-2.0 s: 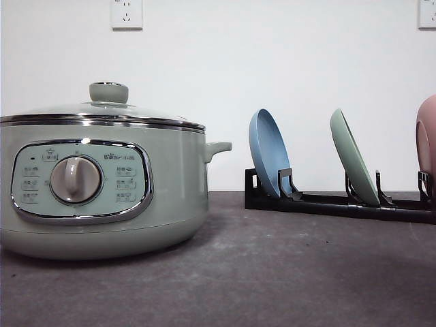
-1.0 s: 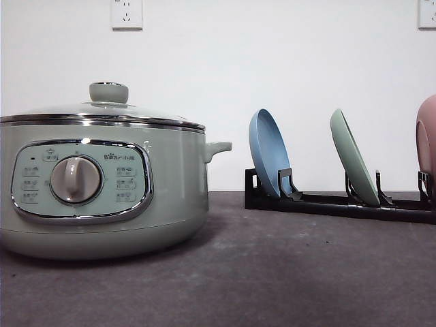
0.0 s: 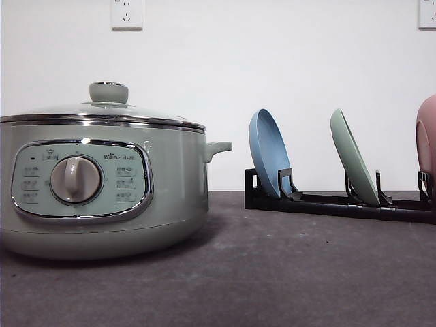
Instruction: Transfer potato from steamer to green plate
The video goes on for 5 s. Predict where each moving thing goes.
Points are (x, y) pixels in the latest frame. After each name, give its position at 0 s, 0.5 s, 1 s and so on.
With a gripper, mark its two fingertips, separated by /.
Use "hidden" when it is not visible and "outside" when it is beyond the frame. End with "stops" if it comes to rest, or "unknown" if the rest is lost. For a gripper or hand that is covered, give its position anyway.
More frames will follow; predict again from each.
green plate: (355, 157) (355, 157) (355, 157) (355, 157) (355, 157) (355, 157) (355, 157) (354, 139) (350, 88) (354, 56) (354, 88)
robot's right gripper: outside outside outside outside/(394, 10) (330, 65)/(357, 77) (322, 112)/(345, 121) (329, 120)/(335, 123) (330, 119)/(330, 119) (329, 39)/(329, 39) (320, 12)/(320, 12) (311, 69)/(311, 69)

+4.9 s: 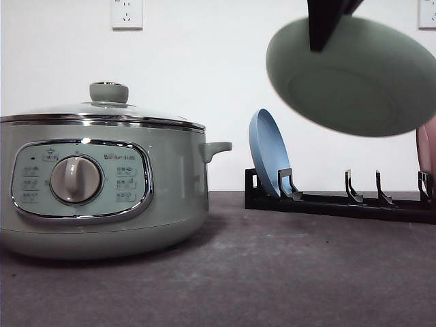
green plate: (354, 76) (354, 161) (346, 220) (346, 251) (346, 260) stops
robot's left gripper: outside outside outside outside outside outside outside outside (81, 8)/outside (116, 91)/(149, 79) (121, 123)/(155, 114)
robot's right gripper: (309, 46)/(309, 46) (323, 150)/(323, 150) (309, 226)/(309, 226) (300, 283)/(315, 258) (267, 204)/(286, 190) outside outside outside outside outside outside

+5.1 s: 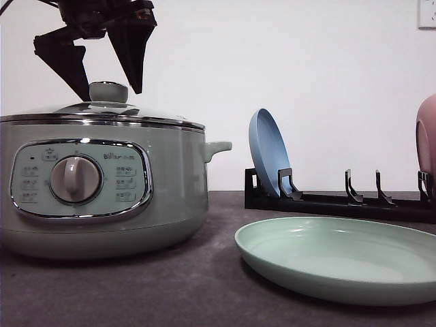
glass steamer lid with knob: (102, 111) (102, 111) (102, 111) (101, 108) (82, 86) (44, 56) (22, 62) (16, 64) stops
robot's left gripper: (122, 123)/(155, 114) (129, 125)/(151, 119) (125, 126)/(140, 123) (133, 123)/(133, 123) (117, 85)/(117, 85) (42, 55)/(42, 55) outside outside stops
robot's right gripper: outside outside outside outside outside outside outside outside/(196, 15) (102, 51)/(136, 72) (85, 135)/(123, 144) (88, 169)/(126, 173)

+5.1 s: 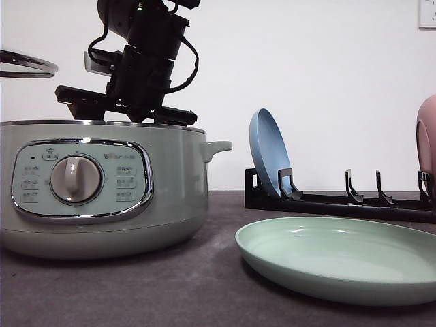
glass steamer lid with knob: (16, 64) (21, 59) (26, 54) (30, 49) (50, 44) (70, 38) (84, 34) (84, 34) (89, 51) (96, 75) (100, 99)
orange-brown potato: hidden hidden hidden (240, 1) (278, 69) (320, 142) (347, 200) (344, 229) (341, 237) stops
robot's left gripper: outside outside outside (27, 52)/(27, 52) (84, 44)/(84, 44) (107, 39)/(107, 39) (107, 39)/(107, 39) (107, 39)/(107, 39) (115, 47)/(115, 47) (123, 86)/(123, 86) (133, 111)/(133, 111)
robot's right gripper: (89, 169)/(127, 174) (109, 186)/(116, 187) (122, 80)/(128, 82) outside (312, 36)/(318, 39) (319, 145)/(327, 148) (321, 219)/(329, 221) (306, 231)/(351, 242) (291, 165)/(344, 182) (306, 67)/(356, 89) (313, 65)/(363, 85)

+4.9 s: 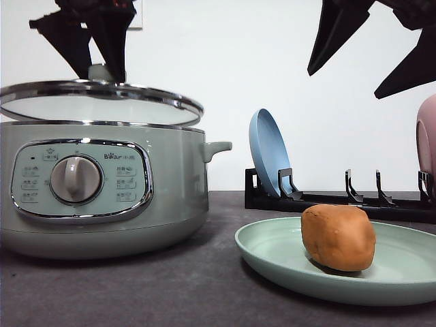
glass steamer lid with knob: (100, 98) (101, 105) (102, 108) (103, 110) stops
robot's left gripper: (132, 106)/(132, 106) (133, 113)/(133, 113) (133, 119)/(133, 119) (130, 123)/(132, 123) (120, 125)/(147, 120) (115, 48)/(141, 36) outside outside outside outside outside
robot's right gripper: (313, 65)/(363, 85) (313, 65)/(363, 85) (313, 65)/(363, 85) (313, 65)/(363, 85) (313, 66)/(363, 86) (305, 67)/(353, 91) (296, 68)/(343, 105) (301, 74)/(348, 116) (326, 96)/(326, 96) stops

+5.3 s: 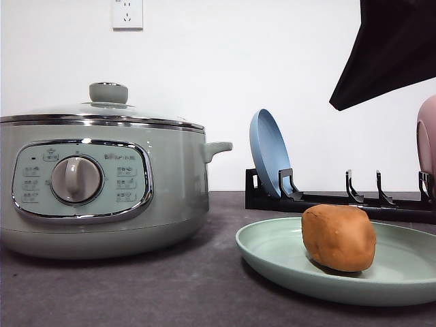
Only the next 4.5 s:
robot's right gripper: (326, 96)/(326, 96) (326, 96)/(326, 96) (326, 96)/(326, 96) (326, 96)/(326, 96) (326, 96)/(326, 96) (326, 96)/(326, 96) (326, 96)/(326, 96) (358, 57)/(358, 57) outside outside

